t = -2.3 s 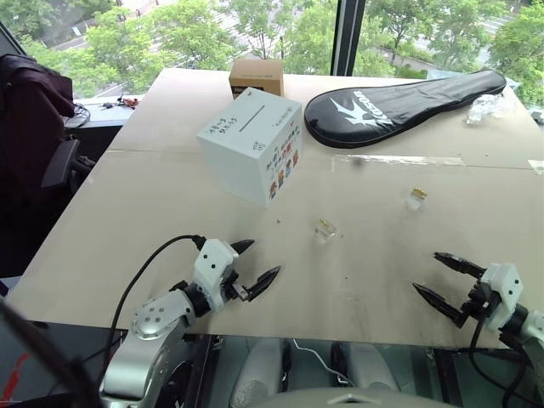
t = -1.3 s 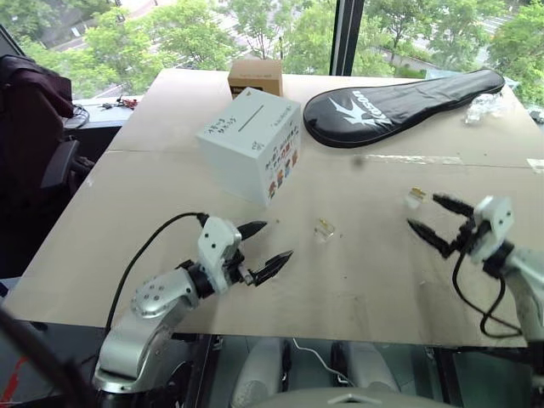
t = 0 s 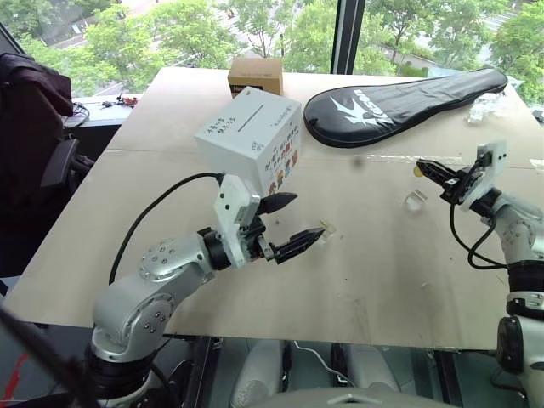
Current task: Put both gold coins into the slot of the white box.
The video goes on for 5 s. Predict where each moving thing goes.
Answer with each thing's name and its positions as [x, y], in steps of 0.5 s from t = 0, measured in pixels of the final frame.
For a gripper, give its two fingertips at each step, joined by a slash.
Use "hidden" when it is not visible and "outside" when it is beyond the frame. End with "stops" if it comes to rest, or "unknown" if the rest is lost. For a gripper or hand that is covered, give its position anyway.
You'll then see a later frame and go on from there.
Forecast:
gold coin: [419, 171] [364, 119] [332, 122] [322, 129] [291, 100] [254, 63] [244, 100] [242, 116] [242, 116] hidden hidden
left gripper: [298, 196]/[326, 229] [299, 117]/[310, 116] [307, 115]/[315, 111] [315, 119]/[321, 116] [289, 92]/[294, 91] [255, 57]/[260, 58] [244, 94]/[248, 96] [242, 111]/[246, 113] [242, 111]/[246, 114] [244, 112]/[250, 115] [237, 109]/[258, 116]
right gripper: [420, 160]/[416, 163] [371, 102]/[367, 106] [338, 102]/[334, 106] [328, 110]/[323, 115] [352, 117]/[343, 129] [383, 125]/[370, 145] [382, 126]/[371, 152] [380, 120]/[368, 146] [383, 124]/[371, 151] stops

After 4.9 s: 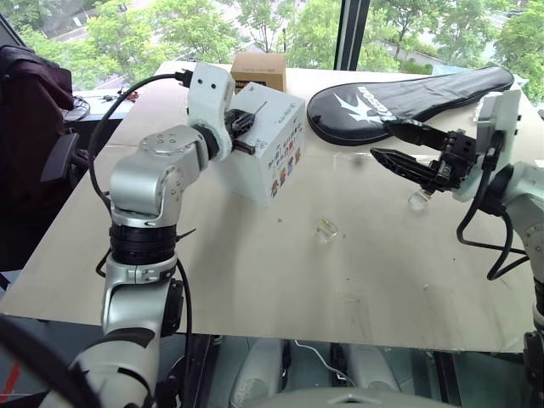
gold coin: [326, 226] [326, 226] [326, 226] [325, 224] [313, 194] [298, 157] [294, 160] [291, 162] [266, 134] [232, 112] [236, 113]
left gripper: [245, 113]/[254, 116] [238, 157]/[255, 175] [238, 207]/[252, 232] [240, 218]/[254, 245] [252, 184]/[262, 199] [268, 140]/[275, 138] [284, 145]/[290, 143] [286, 144]/[290, 141] [264, 118]/[268, 117] [233, 102]/[238, 104] [236, 104]/[241, 107]
right gripper: [382, 124]/[370, 150] [360, 169]/[348, 191] [334, 207]/[322, 226] [324, 214]/[317, 224] [314, 188]/[310, 192] [301, 151]/[297, 154] [296, 154]/[292, 158] [295, 158]/[288, 164] [323, 147]/[312, 162] [355, 132]/[342, 158] [354, 133]/[341, 159]

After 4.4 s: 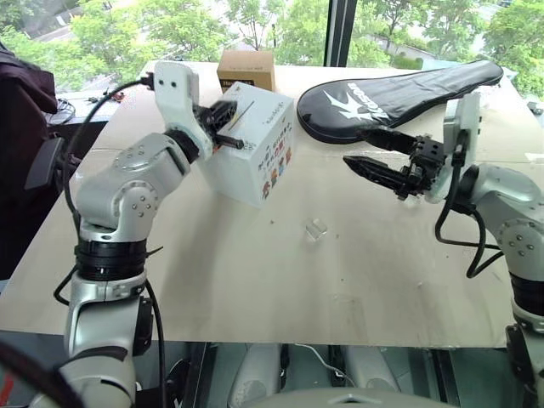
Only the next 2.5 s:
left gripper: [232, 101]/[237, 104] [235, 104]/[240, 106] [239, 106]/[243, 109] [236, 106]/[245, 110] [227, 106]/[252, 117] [242, 116]/[266, 132]
right gripper: [355, 132]/[343, 158] [354, 133]/[341, 159] [354, 133]/[339, 159] [354, 133]/[339, 158] [358, 139]/[344, 164] [373, 163]/[360, 188]

